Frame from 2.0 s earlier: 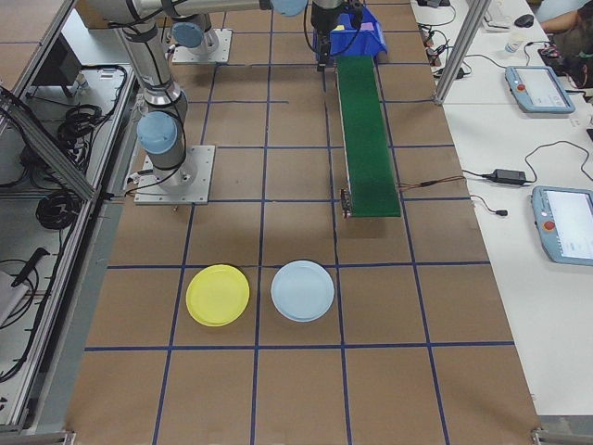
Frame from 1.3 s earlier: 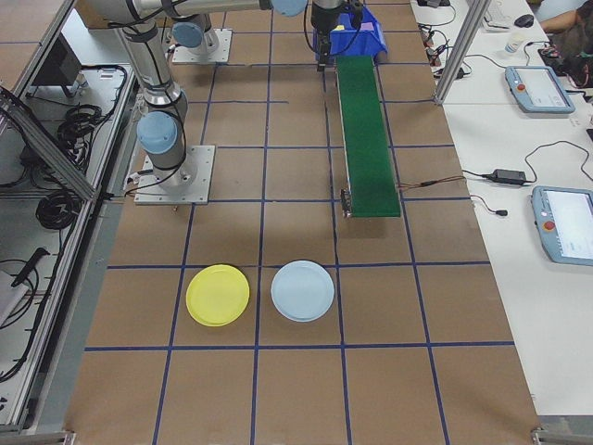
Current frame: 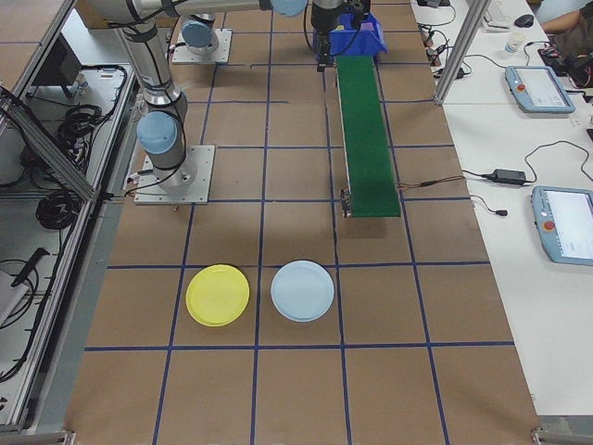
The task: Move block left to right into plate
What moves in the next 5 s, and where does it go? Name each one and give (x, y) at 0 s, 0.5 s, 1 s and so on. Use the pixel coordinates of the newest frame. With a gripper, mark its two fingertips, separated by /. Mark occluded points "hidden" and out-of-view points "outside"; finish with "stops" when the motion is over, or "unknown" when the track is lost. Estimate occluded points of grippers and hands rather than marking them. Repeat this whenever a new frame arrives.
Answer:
robot's left gripper: (364, 8)/(367, 19) (371, 24)/(374, 36) (370, 37)/(372, 42) (371, 25)/(372, 30) (363, 16)/(363, 22) (358, 46)/(357, 55) (362, 48)/(359, 62) (360, 18)/(359, 33) outside/(354, 8) (344, 6)/(342, 20) (340, 23)/(339, 36)
robot's right gripper: (319, 52)/(321, 71) (319, 52)/(321, 71) (319, 52)/(322, 71) (319, 52)/(321, 72) (319, 52)/(321, 72) (319, 52)/(321, 72) (319, 52)/(321, 72) (320, 53)/(322, 73) (326, 64)/(326, 85) (333, 97)/(331, 121) (353, 119)/(353, 145)

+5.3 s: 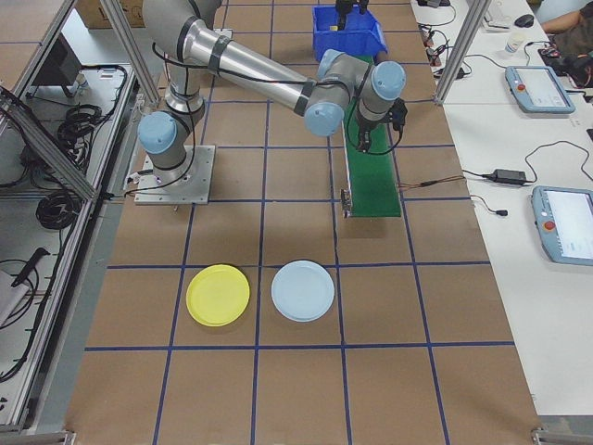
purple block: hidden hidden hidden hidden hidden hidden hidden hidden (366, 139) (367, 145) (369, 152)
yellow block: (337, 30) (337, 30) (344, 17) (349, 19) (353, 36) (357, 53) (358, 62) (360, 66) (361, 71) (361, 77) (362, 83)
robot's left gripper: (342, 30)/(341, 42) (342, 37)/(341, 45) (348, 19)/(347, 27) (358, 13)/(357, 22) (363, 41)/(362, 50) (362, 42)/(361, 55) (357, 10)/(356, 23) outside outside stops
robot's right gripper: (359, 122)/(359, 148) (363, 125)/(364, 151) (363, 124)/(364, 150) (362, 124)/(362, 150) (362, 124)/(363, 150) (362, 124)/(363, 150) (362, 125)/(362, 151) (363, 126)/(363, 151) (368, 125)/(364, 151) (374, 131)/(368, 156) (378, 136)/(372, 161)

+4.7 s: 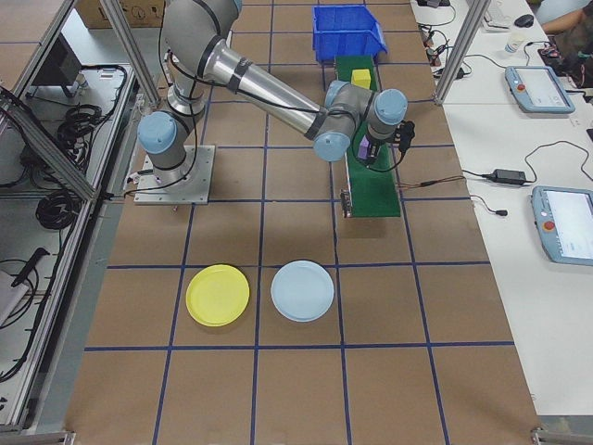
purple block: (368, 148) (370, 155) (371, 161) (362, 183) (350, 210) (338, 238) (318, 260) (298, 282) (297, 280) stops
yellow block: (361, 80) (362, 86) (362, 91) (363, 98) (364, 104) (365, 110) (366, 116) (367, 122) hidden hidden hidden
robot's right gripper: (376, 134)/(370, 158) (379, 137)/(373, 161) (377, 145)/(373, 167) (372, 164)/(372, 171) (369, 177)/(371, 184) (337, 232)/(340, 241) (305, 264)/(310, 287) (301, 266)/(306, 296) (318, 242)/(323, 271) (357, 185)/(361, 211) (373, 152)/(374, 178)

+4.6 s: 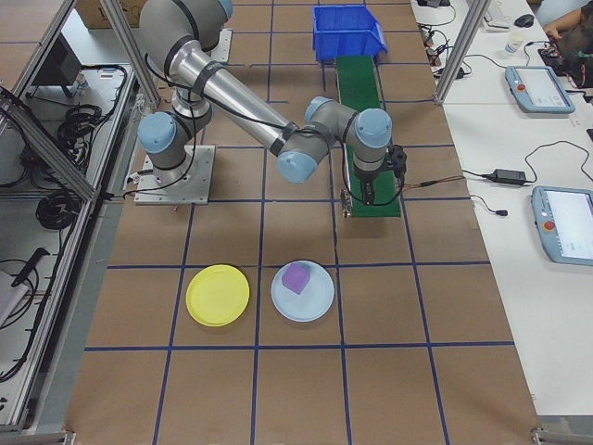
yellow block: hidden hidden hidden (372, 160) (370, 167) (365, 176) (359, 184) (317, 217) (268, 253) (236, 277) (236, 278)
robot's right gripper: (362, 177)/(365, 203) (375, 148)/(376, 174) (382, 141)/(383, 167) (379, 143)/(379, 169) (378, 147)/(378, 173) (374, 178)/(374, 183) (360, 187)/(360, 189) (291, 247)/(291, 250) (240, 277)/(239, 280) (232, 275)/(231, 278) (233, 273)/(233, 276)

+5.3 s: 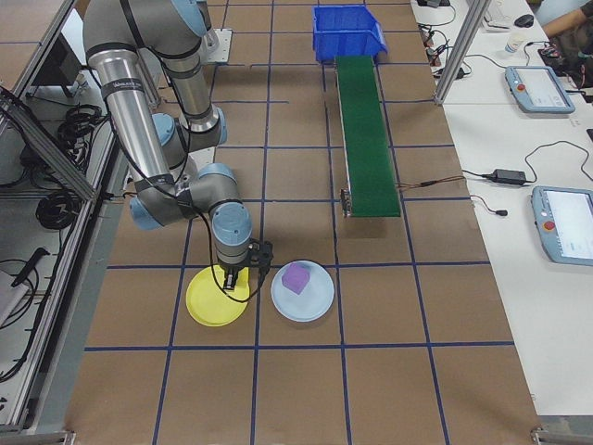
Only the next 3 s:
robot's right gripper: (235, 273)/(233, 284) (236, 267)/(230, 296) (231, 267)/(225, 297) (257, 242)/(253, 270) (313, 159)/(313, 181) (326, 85)/(326, 105) (321, 59)/(321, 78)

